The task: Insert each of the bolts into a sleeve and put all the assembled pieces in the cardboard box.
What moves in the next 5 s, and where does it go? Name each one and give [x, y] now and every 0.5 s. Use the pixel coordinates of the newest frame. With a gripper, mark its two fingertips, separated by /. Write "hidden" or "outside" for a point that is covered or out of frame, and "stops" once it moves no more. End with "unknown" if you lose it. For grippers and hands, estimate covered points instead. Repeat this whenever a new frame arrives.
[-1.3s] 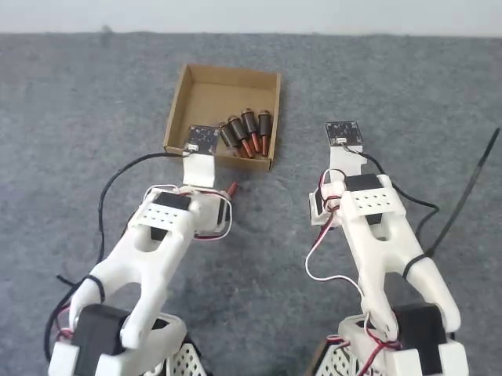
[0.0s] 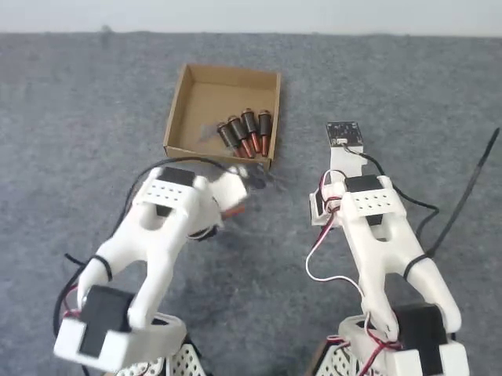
copper bolt: [218, 217] [229, 226] [240, 235] [251, 244] [251, 242] [251, 239] [254, 230] [258, 219] [258, 219] [258, 219] [242, 218]
left gripper: [207, 215]/[211, 224] [217, 222]/[222, 232] [227, 230]/[232, 241] [238, 237]/[243, 249] [237, 234]/[245, 244] [237, 232]/[247, 240] [239, 224]/[250, 228] [241, 215]/[254, 215] [238, 214]/[264, 211] [242, 216]/[255, 209] [229, 212]/[241, 207]

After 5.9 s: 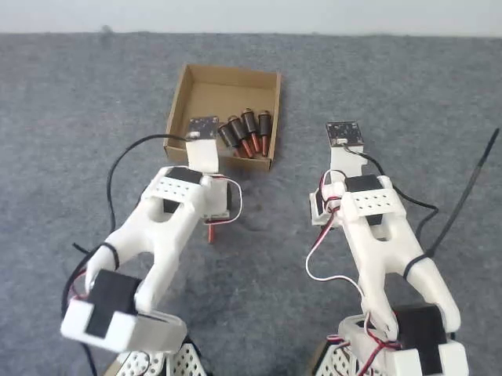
copper bolt: [212, 216] [209, 220] [211, 223] [209, 222] [201, 216] [193, 210] [190, 208] [190, 208] [190, 208] [185, 200] [183, 186]
black sleeve: hidden hidden hidden hidden hidden [318, 117] [316, 94] [298, 114] [267, 170] [256, 191] [252, 201]
left gripper: [206, 204]/[217, 204] [204, 206]/[216, 206] [203, 208]/[222, 209] [202, 205]/[219, 205] [194, 202]/[209, 201] [187, 199]/[199, 197] [184, 197]/[195, 196] [184, 197]/[195, 196] [184, 197]/[195, 196] [179, 190]/[190, 188] [176, 175]/[187, 174]
right gripper: [322, 196]/[336, 194] [322, 196]/[336, 195] [322, 197]/[336, 196] [321, 191]/[336, 190] [316, 161]/[331, 159] [311, 130]/[327, 129] [307, 94]/[323, 92] [291, 114]/[306, 109] [259, 172]/[274, 164] [249, 193]/[264, 186] [245, 203]/[260, 195]

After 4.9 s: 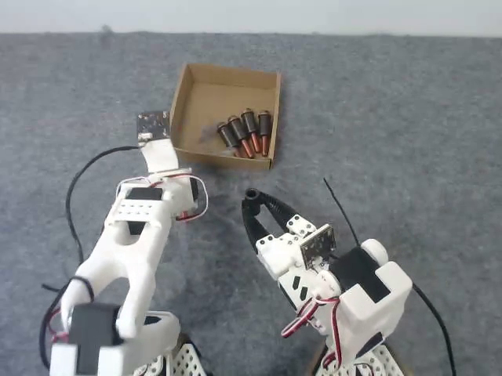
copper bolt: [181, 193] [191, 159] [216, 148] [234, 154] [244, 161] [247, 166] [250, 170] [247, 173] [246, 181] [250, 193] [250, 196]
left gripper: [174, 182]/[185, 180] [184, 148]/[195, 148] [210, 138]/[222, 140] [227, 146]/[240, 149] [238, 154]/[250, 157] [240, 159]/[253, 162] [244, 162]/[256, 166] [240, 165]/[253, 169] [239, 173]/[252, 177] [242, 185]/[258, 189] [242, 188]/[273, 198]

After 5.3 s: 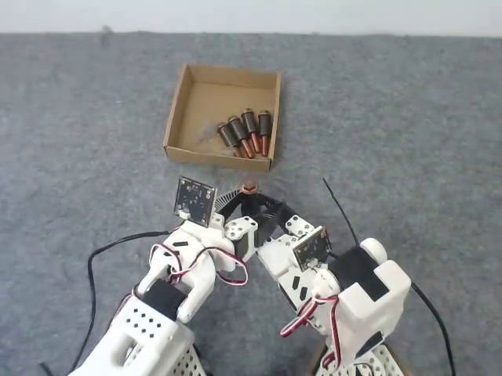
copper bolt: [251, 198] [251, 201] [256, 202] [259, 201] [257, 202] [257, 202] [262, 200] [266, 199] [276, 185] [279, 158] [270, 128]
black sleeve: [251, 202] [251, 202] [255, 202] [258, 201] [256, 202] [256, 202] [261, 200] [265, 198] [276, 183] [278, 155] [268, 123]
left gripper: [242, 190]/[282, 204] [234, 190]/[275, 203] [234, 191]/[275, 204] [226, 187]/[260, 199] [179, 173]/[197, 179] [135, 166]/[140, 167] [133, 199]/[138, 199] [138, 218]/[143, 217] [138, 225]/[144, 225] stops
right gripper: [245, 204]/[259, 196] [245, 203]/[259, 196] [248, 202]/[263, 194] [252, 200]/[266, 192] [250, 201]/[264, 193] [248, 201]/[264, 194] [253, 198]/[269, 191] [256, 196]/[272, 189] [267, 182]/[283, 176] [270, 155]/[286, 150] [261, 125]/[276, 120]

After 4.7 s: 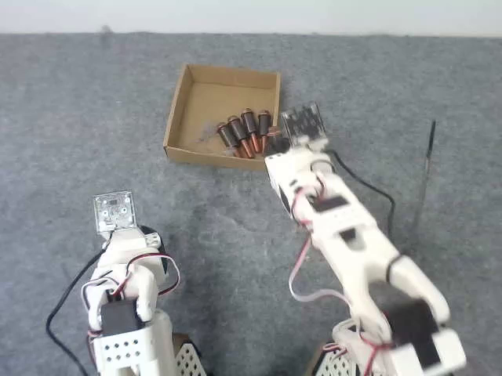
copper bolt: [276, 146] [265, 117] [257, 118] stops
black sleeve: [275, 143] [264, 110] [255, 112] stops
right gripper: [267, 143]/[283, 139] [256, 112]/[271, 107] [250, 114]/[265, 109] [253, 119]/[273, 113] [275, 119]/[293, 115] [300, 112]/[314, 110] [318, 135]/[328, 133] [328, 192]/[335, 190] [328, 212]/[334, 210] [325, 246]/[330, 244] [327, 268]/[333, 266]

